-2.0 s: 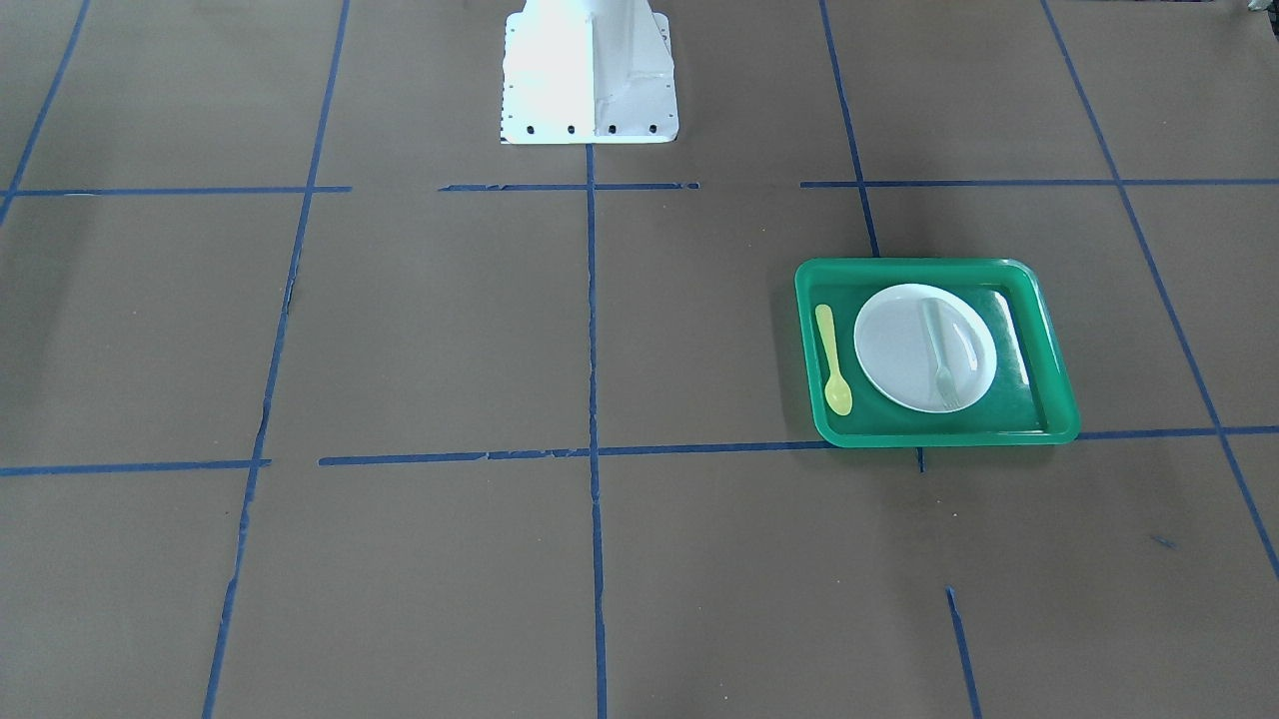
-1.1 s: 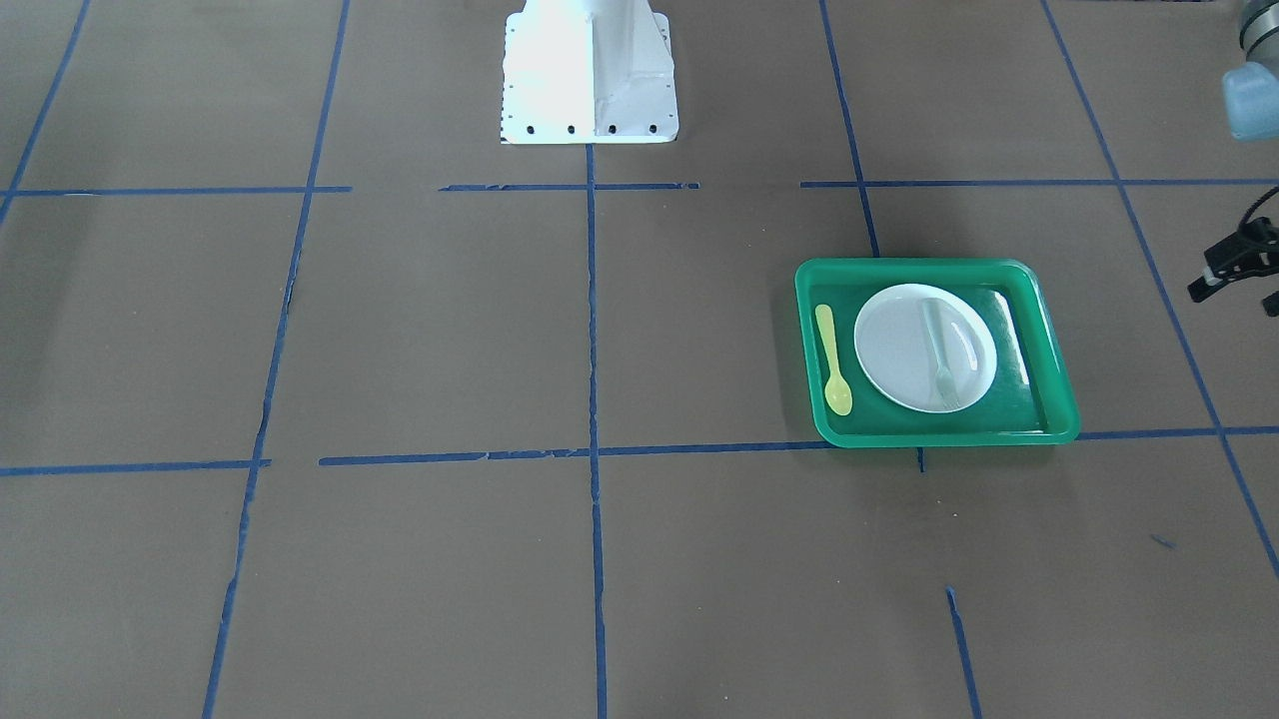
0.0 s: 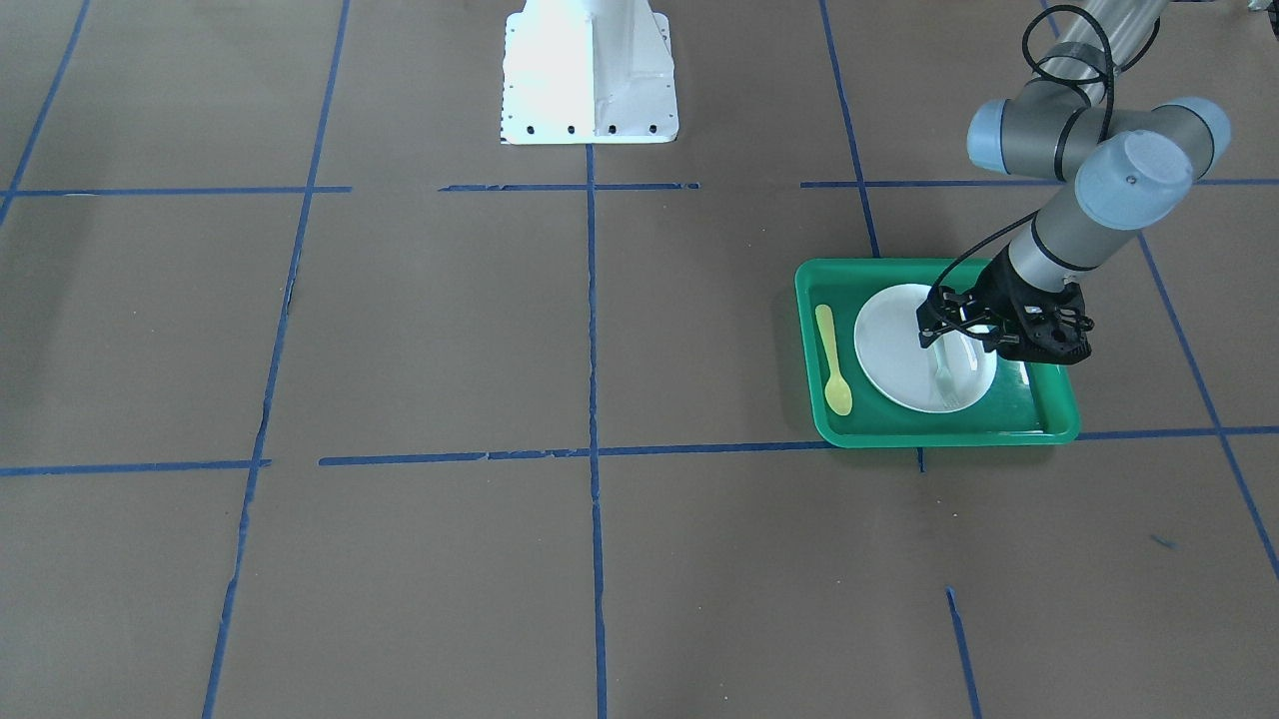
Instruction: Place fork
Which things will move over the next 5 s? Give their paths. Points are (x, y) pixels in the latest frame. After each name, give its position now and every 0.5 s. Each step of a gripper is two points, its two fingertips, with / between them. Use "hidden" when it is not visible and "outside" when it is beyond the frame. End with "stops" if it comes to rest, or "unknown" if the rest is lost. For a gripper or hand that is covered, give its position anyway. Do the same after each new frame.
pale green plastic fork: (939, 347) (939, 347) (939, 347) (939, 347) (939, 347) (963, 337) (992, 323) (1021, 309) (1028, 321) (1026, 343) (1023, 358)
robot's left gripper: (981, 346)/(923, 341) (977, 350)/(924, 346) (964, 350)/(914, 346) (959, 350)/(916, 347) (955, 350)/(918, 348) (942, 350)/(928, 349) (929, 332)/(918, 331) (1009, 303)/(999, 302) (1018, 323)/(1007, 322) (1020, 340)/(1009, 340) (1023, 358)/(1012, 358)

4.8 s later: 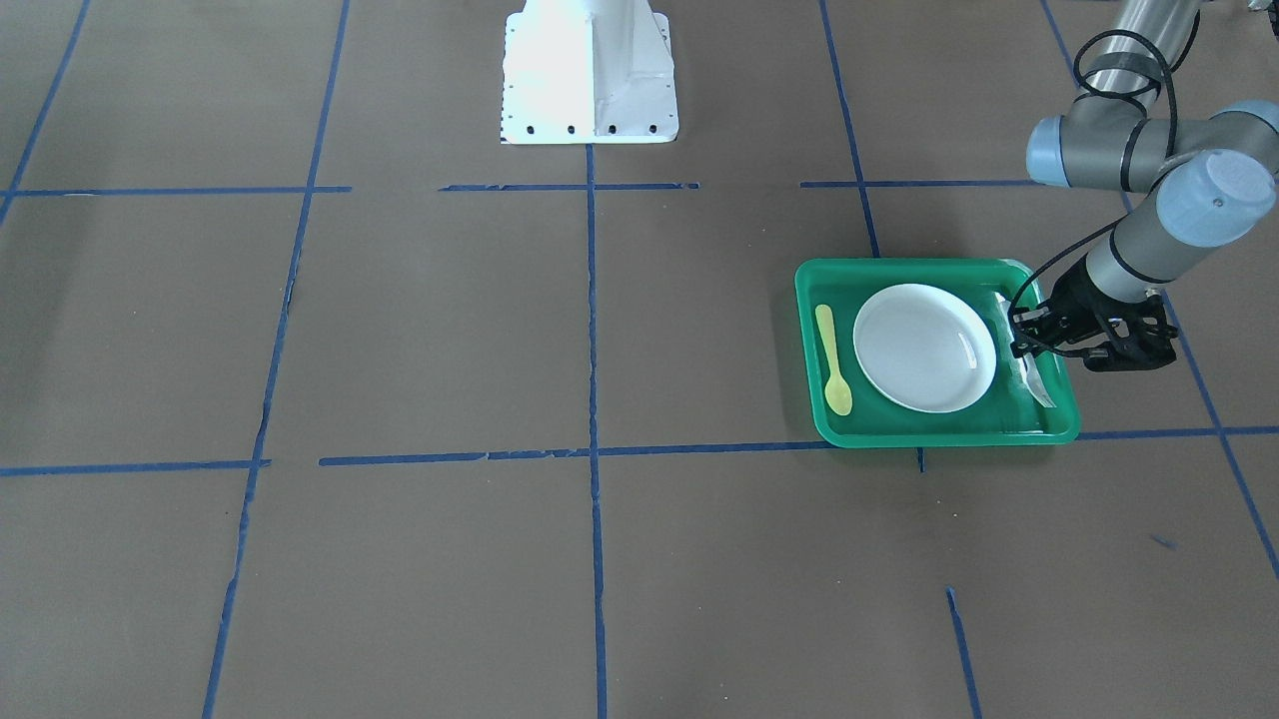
robot's left gripper: (1023, 351)/(1013, 352) (1024, 359)/(1011, 360) (1032, 356)/(1001, 357) (1056, 350)/(1021, 350) (1188, 331)/(1119, 327) outside outside outside outside outside outside

